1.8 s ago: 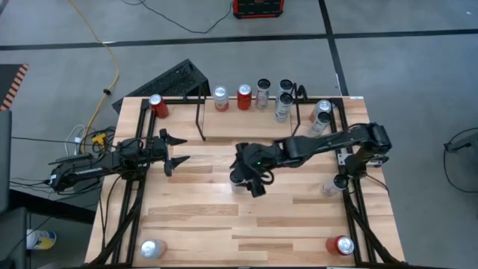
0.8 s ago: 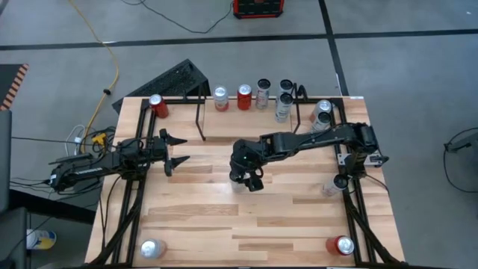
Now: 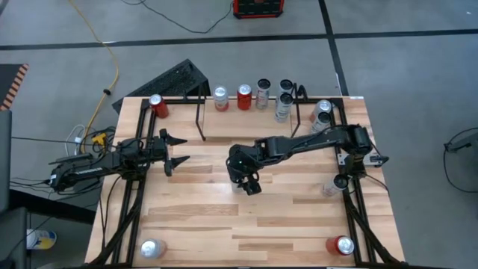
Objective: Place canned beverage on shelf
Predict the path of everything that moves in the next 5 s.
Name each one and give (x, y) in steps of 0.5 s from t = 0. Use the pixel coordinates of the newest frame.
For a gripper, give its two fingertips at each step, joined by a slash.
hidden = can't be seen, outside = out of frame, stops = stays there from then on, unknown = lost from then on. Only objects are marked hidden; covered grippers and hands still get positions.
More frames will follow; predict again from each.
slim silver can with black lid: (238, 183) (238, 184) (240, 177) (248, 145) (255, 122) (261, 111) (263, 106) (264, 108) stops
robot's right gripper: (239, 188)/(233, 171) (238, 187)/(233, 171) (238, 186)/(233, 172) (245, 158)/(241, 143) (255, 122)/(254, 109) (260, 110)/(261, 98) (262, 107)/(263, 95) (262, 108)/(263, 96) stops

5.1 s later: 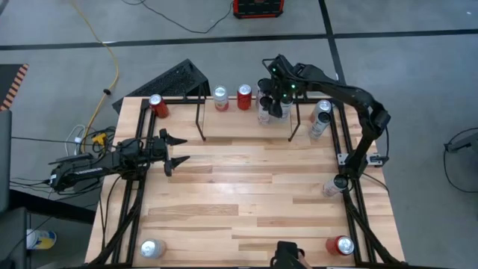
robot's right gripper: (262, 110)/(264, 97) (263, 115)/(263, 102) (260, 120)/(260, 119) (265, 112)/(265, 111) (265, 108)/(265, 108) (268, 125)/(268, 125) (266, 131)/(266, 131) (265, 124)/(265, 124) (262, 126)/(262, 126) (262, 120)/(262, 120) (264, 117)/(264, 116)

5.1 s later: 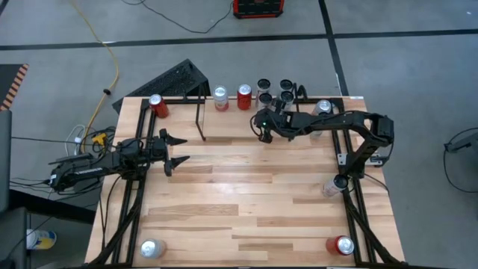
robot's right gripper: (264, 116)/(264, 116) (261, 120)/(261, 120) (261, 123)/(261, 123) (262, 117)/(263, 117) (262, 117)/(262, 117) (263, 117)/(263, 117) (262, 120)/(262, 120) (280, 119)/(281, 118) (304, 113)/(305, 112) (300, 141)/(300, 141) (307, 204)/(307, 204)

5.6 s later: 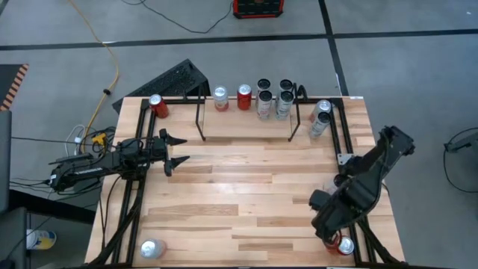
red soda can: (340, 245) (340, 245) (340, 245) hidden hidden hidden hidden hidden hidden hidden (280, 157)
robot's right gripper: (332, 221)/(333, 220) (337, 235)/(342, 228) (341, 248)/(353, 229) (342, 250)/(353, 230) (342, 252)/(351, 232) (339, 259)/(347, 238) (344, 262)/(352, 242) (343, 261)/(350, 243) (339, 254)/(345, 236) (295, 214)/(303, 199) (279, 160)/(289, 149)

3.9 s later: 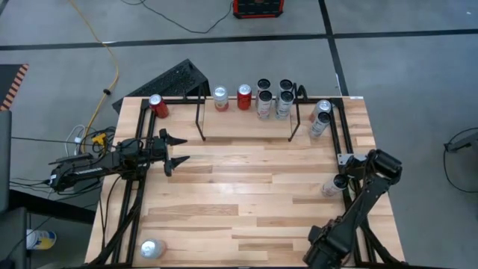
red soda can: hidden hidden (281, 158) (278, 157) (277, 163) (276, 161) (275, 161) (274, 161) (273, 161) (265, 156) (247, 140)
robot's right gripper: (340, 258)/(346, 240) (308, 227)/(316, 210) (279, 164)/(289, 153) (278, 162)/(286, 150) (278, 167)/(286, 152) (272, 157)/(282, 142) (271, 155)/(288, 148) (268, 157)/(286, 151) (266, 159)/(284, 155) (265, 159)/(280, 155) (235, 141)/(247, 131)

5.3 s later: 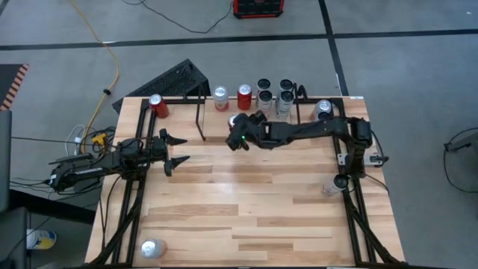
red soda can: (235, 126) (236, 123) (239, 123) (240, 122) (241, 120) (242, 120) (244, 120) (245, 120) stops
robot's right gripper: (231, 129)/(242, 119) (232, 124)/(244, 116) (232, 125)/(244, 117) (234, 125)/(247, 119) (236, 124)/(249, 117) (236, 121)/(250, 114) (239, 120)/(252, 114) (239, 117)/(253, 110) (239, 117)/(253, 108) (243, 125)/(257, 115) (254, 144)/(255, 144)

